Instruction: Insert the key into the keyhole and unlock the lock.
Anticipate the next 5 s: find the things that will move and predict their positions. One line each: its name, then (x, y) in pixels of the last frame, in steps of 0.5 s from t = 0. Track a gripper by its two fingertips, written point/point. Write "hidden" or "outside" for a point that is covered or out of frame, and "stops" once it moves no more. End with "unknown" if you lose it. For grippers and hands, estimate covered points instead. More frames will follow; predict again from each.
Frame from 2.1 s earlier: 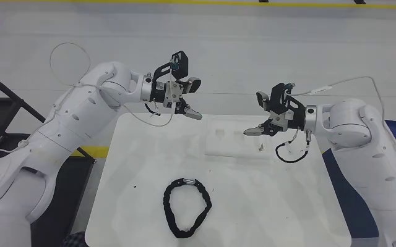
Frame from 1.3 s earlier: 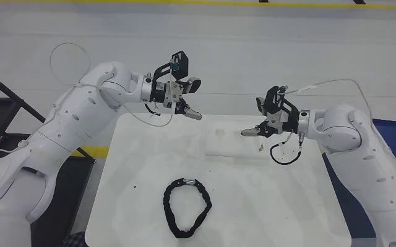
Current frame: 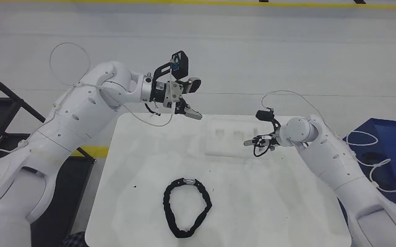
small metal key: (261, 148) (261, 148) (261, 148) (261, 148) hidden hidden hidden (258, 144) (258, 139) (258, 134) (259, 130)
robot's right gripper: (243, 144)/(268, 145) (243, 143)/(269, 145) (243, 146)/(269, 146) (244, 149)/(268, 148) (254, 148)/(264, 148) (259, 149)/(260, 149) (260, 145)/(261, 145) (254, 139)/(255, 139) (249, 134)/(250, 134) (259, 131)/(260, 131) (259, 131)/(260, 131)

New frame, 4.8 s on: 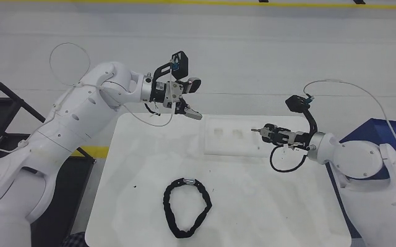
robot's left gripper: (200, 84)/(202, 120) (199, 83)/(202, 120) (196, 117)/(195, 156) (194, 142)/(189, 178) (193, 147)/(187, 182) (192, 144)/(190, 179) (186, 162)/(180, 198) (188, 165)/(182, 199) (191, 166)/(186, 196) (191, 181)/(191, 182) (195, 173)/(195, 174)

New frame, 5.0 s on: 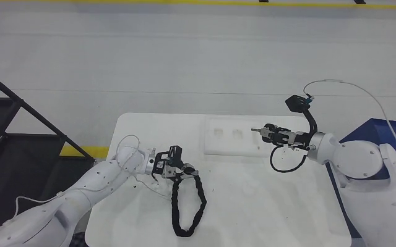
small metal key: (259, 130) (251, 144) (242, 153) (237, 158) (239, 159) (239, 160) (238, 159) stops
black chain lock: (188, 204) (196, 192) (206, 182) (214, 170) (217, 165) (217, 167) stops
robot's left gripper: (195, 173)/(195, 174) (207, 166)/(206, 167) (217, 158)/(216, 159) (224, 153)/(224, 154) (224, 152)/(224, 153) (226, 156)/(226, 158) stops
robot's right gripper: (259, 131)/(260, 131) (251, 144)/(252, 144) (241, 158)/(242, 158) (238, 158)/(239, 158) (239, 158)/(240, 158) (240, 159)/(241, 158) (237, 158)/(238, 157) stops

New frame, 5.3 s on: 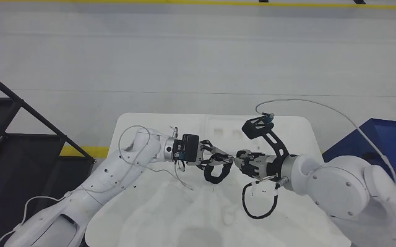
small metal key: (235, 159) (232, 158) (231, 158) (233, 156) (235, 148) (237, 141) (235, 142) hidden (231, 154) stops
black chain lock: (218, 169) (217, 168) (217, 170) (216, 170) (215, 167) (214, 166) (213, 167) (214, 168) (212, 171) (209, 173) (208, 174)
robot's left gripper: (229, 158)/(229, 159) (228, 154)/(227, 156) (228, 157)/(228, 159) (226, 155)/(226, 157) (227, 150)/(227, 151) (225, 149)/(225, 150) (224, 149)/(224, 150) (225, 150)/(225, 152) (224, 156)/(224, 157) (221, 159)/(220, 161) (220, 162)/(220, 163)
robot's right gripper: (234, 160)/(235, 160) (231, 159)/(232, 159) (230, 160)/(230, 159) (220, 167)/(237, 157) (225, 184)/(244, 147) (228, 179)/(246, 142) (226, 185)/(242, 138) (220, 188)/(234, 141) (229, 182)/(239, 134) (231, 184)/(237, 135) (234, 171)/(234, 141)

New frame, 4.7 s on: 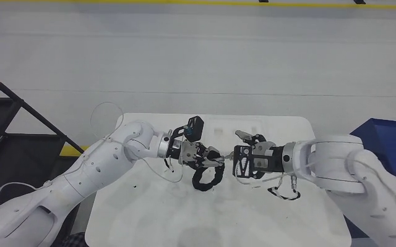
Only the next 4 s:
small metal key: (231, 156) (230, 158) (231, 159) (230, 161) (224, 170) (226, 186) (231, 200) stops
black chain lock: (208, 174) (208, 174) (209, 174) (212, 176) (212, 181) (212, 189) (212, 196) stops
robot's left gripper: (221, 161)/(220, 162) (220, 162)/(220, 163) (220, 162)/(220, 163) (223, 162)/(223, 164) (216, 166)/(216, 167) (215, 189)/(215, 190) (224, 186)/(222, 208) (217, 135)/(217, 167) (202, 91)/(201, 129)
robot's right gripper: (236, 178)/(238, 133) (232, 167)/(232, 146) (227, 159)/(227, 158) (226, 160)/(226, 159) (228, 171)/(233, 153) (237, 185)/(250, 143) (240, 187)/(252, 145) (244, 176)/(251, 135) (254, 143)/(257, 104)

